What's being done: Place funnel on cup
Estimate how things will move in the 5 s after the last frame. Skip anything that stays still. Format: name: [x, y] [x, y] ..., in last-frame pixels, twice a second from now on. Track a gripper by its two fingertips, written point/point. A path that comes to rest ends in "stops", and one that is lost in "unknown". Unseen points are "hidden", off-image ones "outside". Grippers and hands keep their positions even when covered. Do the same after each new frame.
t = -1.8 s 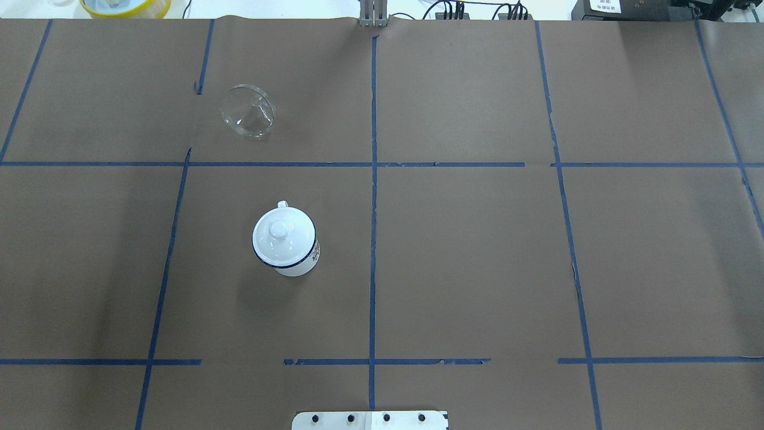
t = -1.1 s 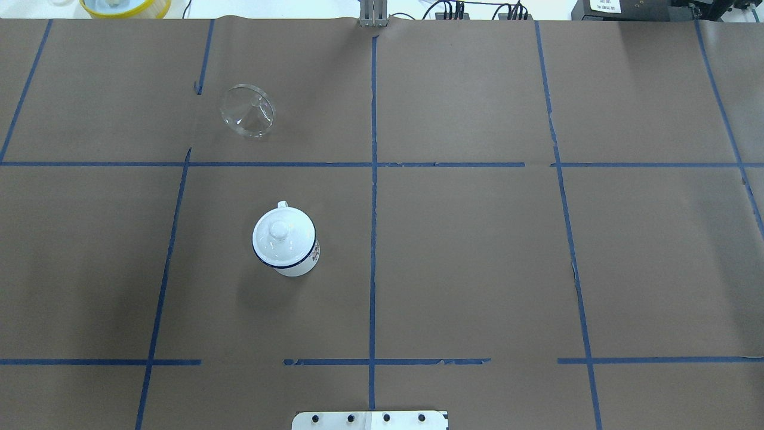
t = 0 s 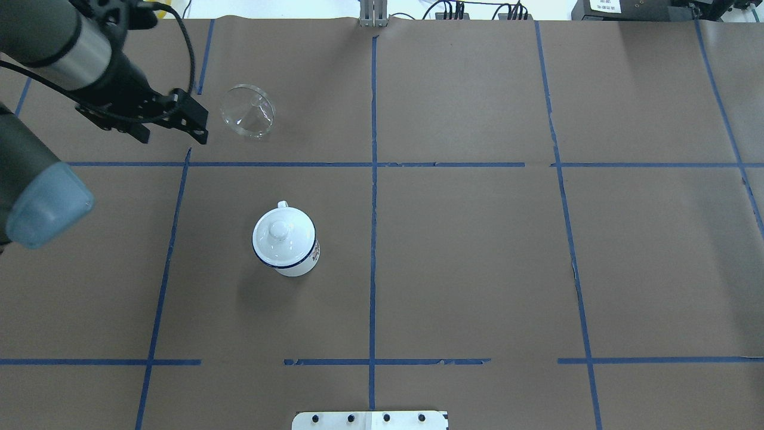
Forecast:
white round lid: [283, 237] [283, 237] [283, 237] [283, 237] [282, 236] [280, 234] [278, 232] [245, 217] [209, 225] [198, 236] [198, 240]
robot's left gripper: [150, 138]/[203, 139] [221, 187]/[274, 189] [249, 210]/[297, 210] [257, 223]/[301, 224] [263, 228]/[297, 229] [265, 229]/[293, 230] [271, 228]/[290, 229] [233, 203]/[254, 203] [186, 219]/[205, 220] [182, 232]/[199, 233] [182, 234]/[203, 236]

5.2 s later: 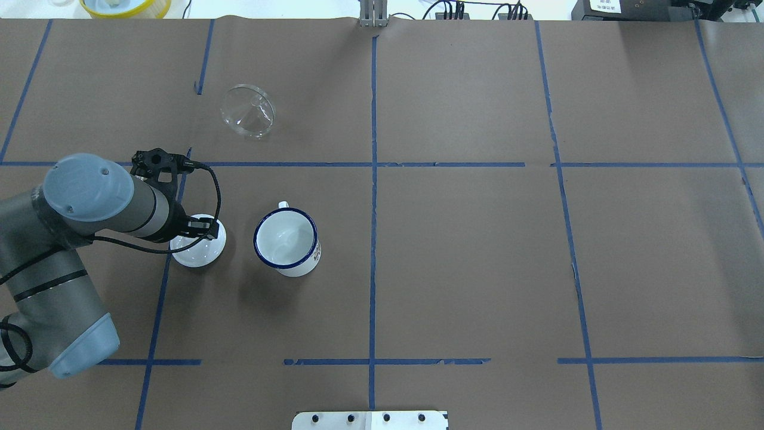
clear glass funnel: [247, 111] [247, 111] [247, 111] [247, 111] [247, 111] [247, 111] [239, 107] [222, 76] [225, 112] [228, 147] [231, 182]
robot's left gripper: [176, 231]/[207, 234] [158, 170]/[206, 164] [195, 113]/[232, 82] [236, 112]/[263, 77] [243, 114]/[268, 81] [241, 111]/[261, 84] [244, 85]/[248, 80] [230, 51]/[232, 47] [212, 59]/[216, 54] [218, 93]/[223, 89] [258, 160]/[264, 157]

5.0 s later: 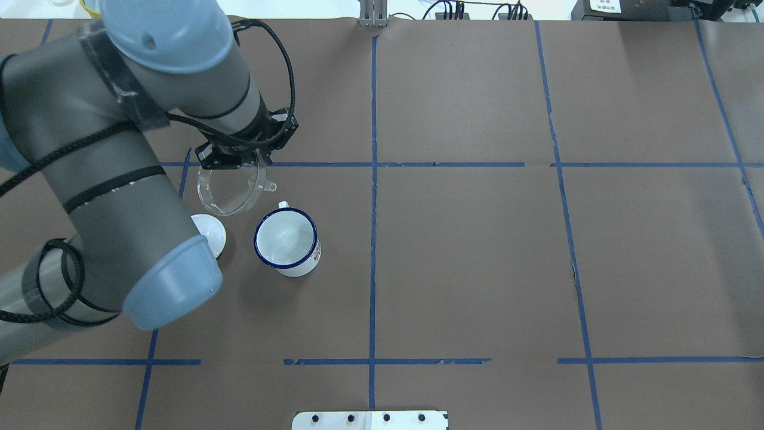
clear glass funnel: [232, 184] [241, 221] [272, 233] hidden hidden hidden [283, 237] stops
robot's left gripper: [259, 163]/[265, 160] [267, 214]/[274, 213] [290, 227]/[296, 227] [301, 229]/[308, 229] [287, 228]/[328, 230] [273, 219]/[327, 221] [209, 152]/[263, 155] [54, 96]/[109, 111] outside outside outside

